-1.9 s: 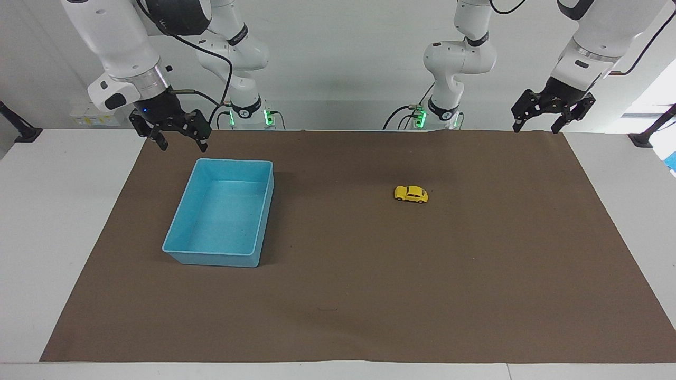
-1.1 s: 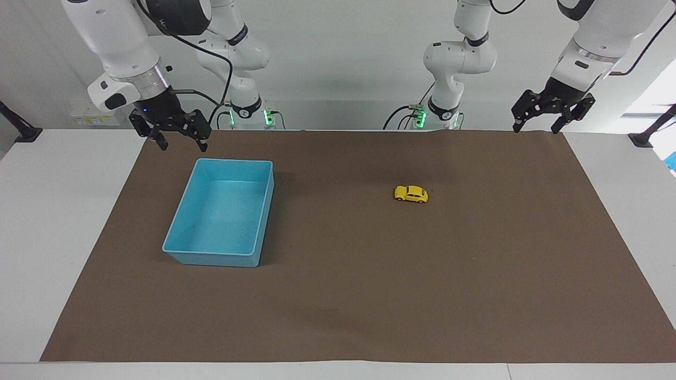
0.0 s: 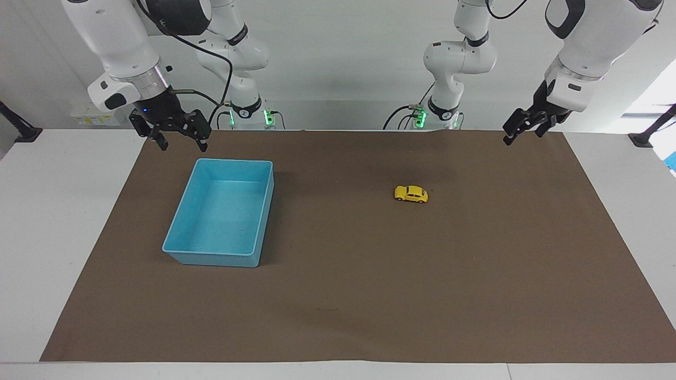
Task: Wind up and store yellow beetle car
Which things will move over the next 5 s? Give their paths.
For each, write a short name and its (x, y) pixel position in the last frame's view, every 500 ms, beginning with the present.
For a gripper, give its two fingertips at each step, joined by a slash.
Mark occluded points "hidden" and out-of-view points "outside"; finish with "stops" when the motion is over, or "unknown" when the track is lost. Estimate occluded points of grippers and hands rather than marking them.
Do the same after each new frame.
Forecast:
yellow beetle toy car: (411, 194) (411, 194) (411, 194) (411, 194) (411, 194) (411, 194) (411, 194) (411, 195) (412, 198) (417, 199) (437, 202)
robot's left gripper: (509, 142)/(538, 134) (505, 149)/(530, 136) (499, 160)/(511, 139) (491, 175)/(488, 150) (453, 190)/(449, 165) (419, 198)/(419, 175) (413, 200)/(412, 179) (413, 203)/(410, 187) (413, 203)/(410, 193) (418, 205)/(414, 195) (440, 207)/(435, 197)

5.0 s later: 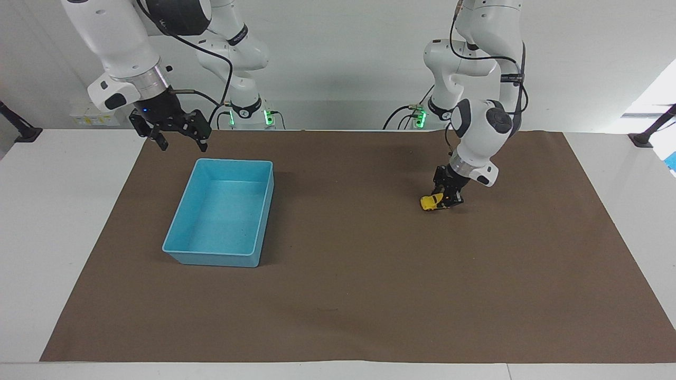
yellow beetle toy car: (437, 202) (442, 202) (417, 203) (354, 208) (300, 213) (288, 214) stops
robot's left gripper: (440, 207)/(435, 197) (446, 207)/(441, 197) (452, 208)/(443, 186) (458, 208)/(447, 183) (460, 208)/(449, 184) (467, 210)/(455, 186) (500, 209)/(482, 184) (523, 203)/(505, 178) (524, 196)/(520, 173) (515, 189)/(530, 172) (508, 178)/(540, 175)
robot's right gripper: (166, 147)/(203, 149) (166, 147)/(203, 149) (166, 147)/(203, 149) (166, 147)/(203, 149) (166, 147)/(203, 149) (166, 147)/(203, 149) (163, 155)/(199, 157) (185, 167)/(217, 173) (211, 177)/(238, 189) (238, 176)/(258, 194) (263, 179)/(278, 200)

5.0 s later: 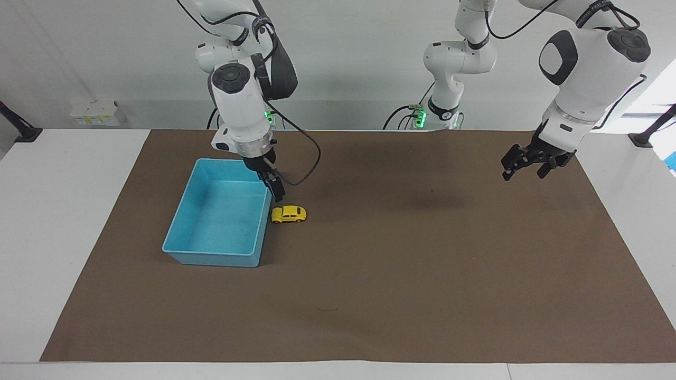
yellow beetle toy car: (288, 214) (288, 214) (288, 214) (288, 214) (289, 214) (305, 210) (308, 208) (288, 206) (253, 206) (229, 207) (211, 208)
robot's left gripper: (508, 178)/(540, 175) (515, 162)/(549, 161) (517, 143)/(552, 142) stops
robot's right gripper: (263, 179)/(278, 200) (283, 183)/(294, 205) (289, 197)/(291, 222) (287, 202)/(289, 226) (287, 211)/(288, 222) (302, 206)/(304, 217) (305, 204)/(308, 215) (284, 201)/(289, 212) (248, 201)/(256, 212) (225, 202)/(234, 211) (205, 203)/(216, 210)

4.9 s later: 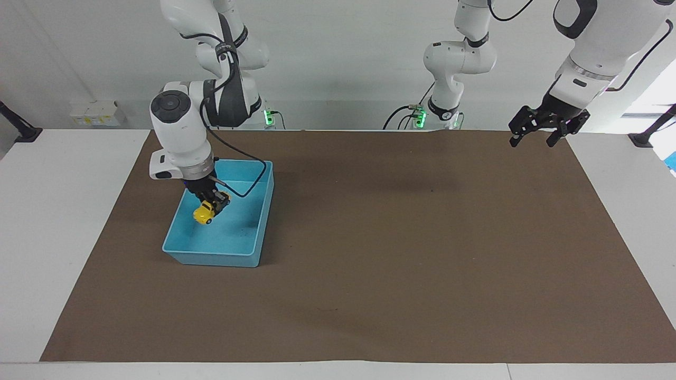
yellow beetle toy car: (210, 209) (214, 203) (219, 202) (227, 201) stops
robot's right gripper: (206, 204)/(218, 211) (208, 199)/(222, 203) (213, 198)/(228, 199) (222, 198)/(236, 198) (223, 201)/(244, 200) (212, 199)/(242, 199) (200, 199)/(232, 198) (196, 199)/(228, 198) (185, 195)/(219, 194) (173, 191)/(207, 192) (166, 187)/(201, 188)

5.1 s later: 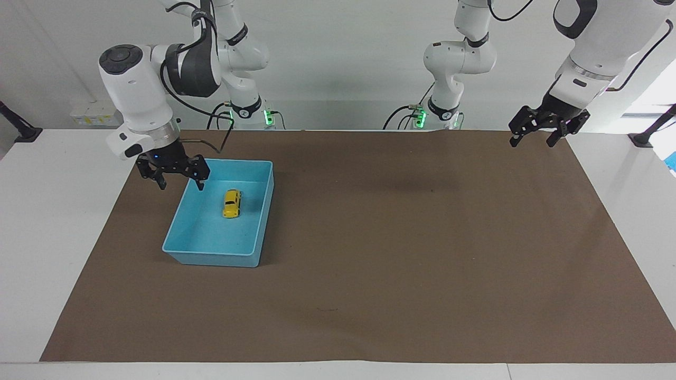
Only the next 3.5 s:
robot's right gripper: (165, 187)/(200, 188) (165, 187)/(200, 188) (165, 187)/(200, 188) (165, 187)/(200, 188) (165, 187)/(200, 188) (161, 181)/(197, 182) (152, 159)/(190, 160) (148, 145)/(187, 147)

